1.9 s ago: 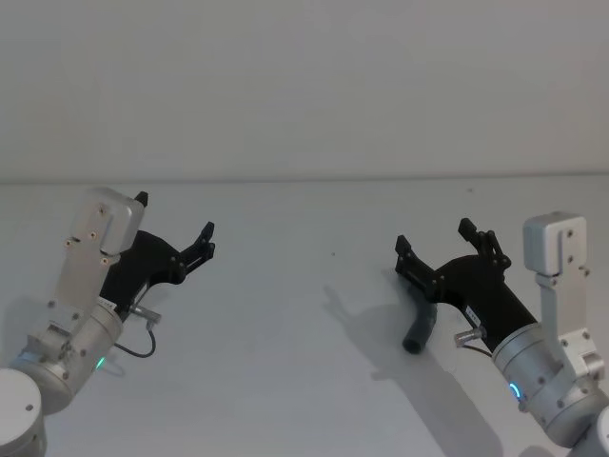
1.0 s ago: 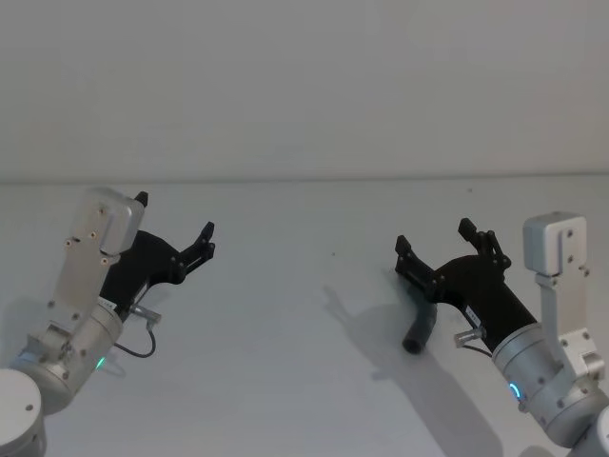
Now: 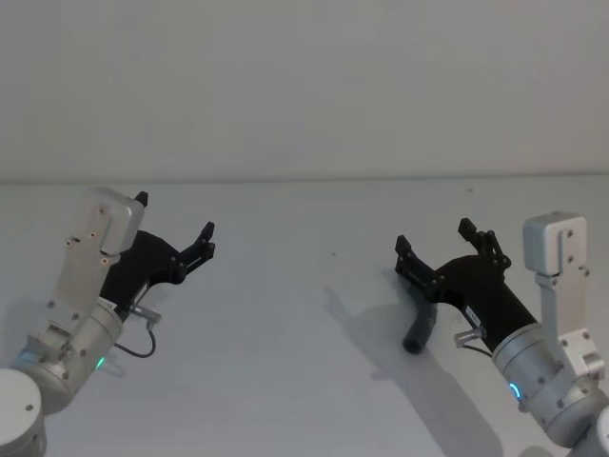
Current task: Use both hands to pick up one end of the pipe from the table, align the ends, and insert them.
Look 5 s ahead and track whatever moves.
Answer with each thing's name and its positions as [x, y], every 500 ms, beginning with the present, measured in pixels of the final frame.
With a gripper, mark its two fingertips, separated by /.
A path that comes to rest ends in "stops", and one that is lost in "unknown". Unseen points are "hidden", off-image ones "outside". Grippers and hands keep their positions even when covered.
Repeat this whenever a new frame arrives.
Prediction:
left gripper: [144, 193]/[210, 224] [144, 193]/[210, 224] [144, 193]/[210, 224] [144, 193]/[210, 224] [143, 194]/[210, 224] [141, 197]/[208, 226] [113, 208]/[181, 236] [71, 218]/[142, 241] [45, 232]/[116, 254] [34, 249]/[103, 267] [36, 254]/[103, 271]

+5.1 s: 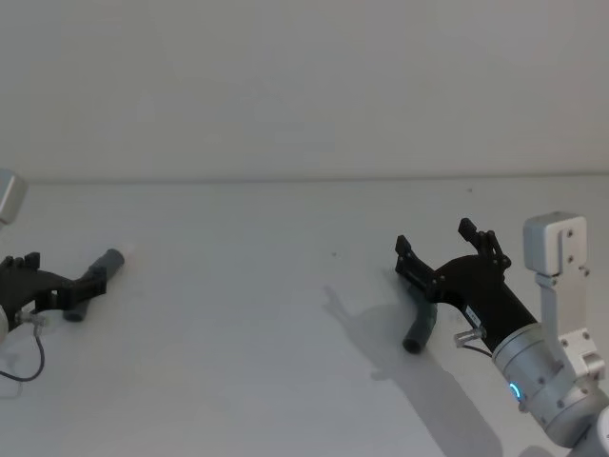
left gripper: [36, 254]/[104, 271] [44, 255]/[108, 274] [57, 252]/[120, 272] [69, 256]/[129, 274] [80, 258]/[138, 275] [88, 261]/[142, 276] [103, 264]/[134, 275] [108, 266]/[130, 274] stops
right gripper: [401, 237]/[464, 220] [401, 237]/[464, 220] [401, 237]/[464, 220] [401, 237]/[464, 220] [401, 237]/[464, 220] [401, 237]/[464, 220] [401, 237]/[464, 220] [401, 237]/[464, 220] [405, 241]/[468, 224] [412, 248]/[473, 230] [413, 263]/[472, 245]

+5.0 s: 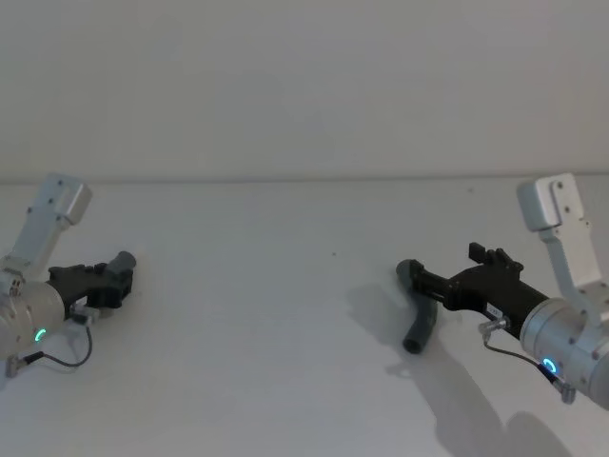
right gripper: [413, 263]/[472, 245] [407, 274]/[462, 251] [407, 285]/[462, 262] [403, 292]/[459, 273] [401, 296]/[457, 279] [399, 299]/[455, 281] [397, 302]/[452, 284] [394, 305]/[449, 286] [399, 305]/[443, 289] [404, 304]/[440, 291] [409, 303]/[436, 292]

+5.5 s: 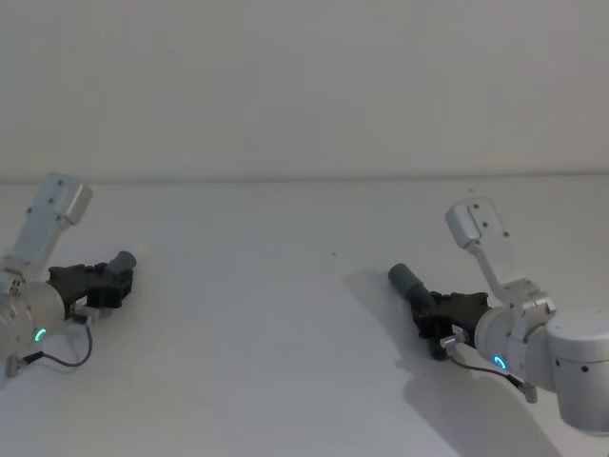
gray pipe with white connector: [107, 281] [107, 281] [107, 281] [107, 281] [111, 278] [121, 270] [134, 268] [149, 274] [165, 281] [181, 289] [194, 296]
gray corrugated pipe: [423, 308] [427, 303] [431, 299] [424, 299] [400, 306] [377, 313] [367, 315] [360, 317] [357, 320] stops
left gripper: [108, 266]/[129, 273] [108, 266]/[129, 273] [108, 266]/[129, 273] [109, 266]/[130, 273] [113, 264]/[133, 272] [124, 255]/[143, 267] [137, 251]/[155, 269] [153, 257]/[169, 279] [170, 264]/[182, 289] [185, 272]/[194, 300] [200, 279]/[206, 308]
right gripper: [414, 303]/[432, 293] [416, 298]/[434, 287] [418, 294]/[436, 282] [410, 296]/[427, 281] [389, 309]/[403, 289] [369, 321]/[380, 298] [360, 323]/[371, 299] [354, 326]/[363, 302] [350, 330]/[360, 305] stops

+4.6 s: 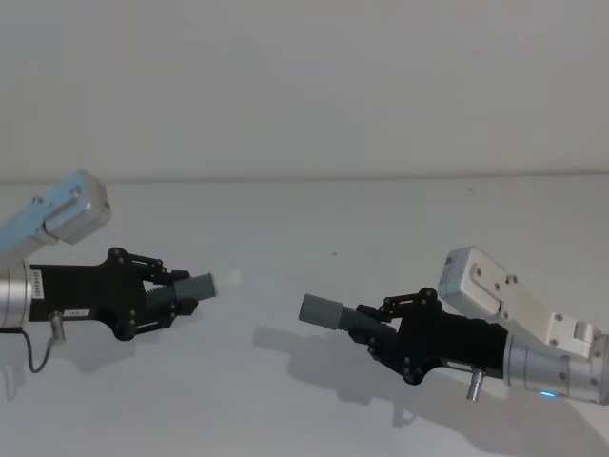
gray pipe with white connector: [184, 291] [196, 297] [209, 300] [218, 304] [225, 307] [231, 307] [236, 308] [238, 310] [237, 310] [235, 308] [231, 310]
left gripper: [188, 274]/[197, 303] [203, 280]/[208, 309] [217, 282]/[223, 311] [226, 287]/[231, 317] [233, 289]/[237, 320] [241, 289]/[244, 320] [245, 291]/[248, 321] [246, 293]/[249, 324] [246, 293]/[249, 324] [245, 291]/[247, 322] [241, 293]/[243, 323]

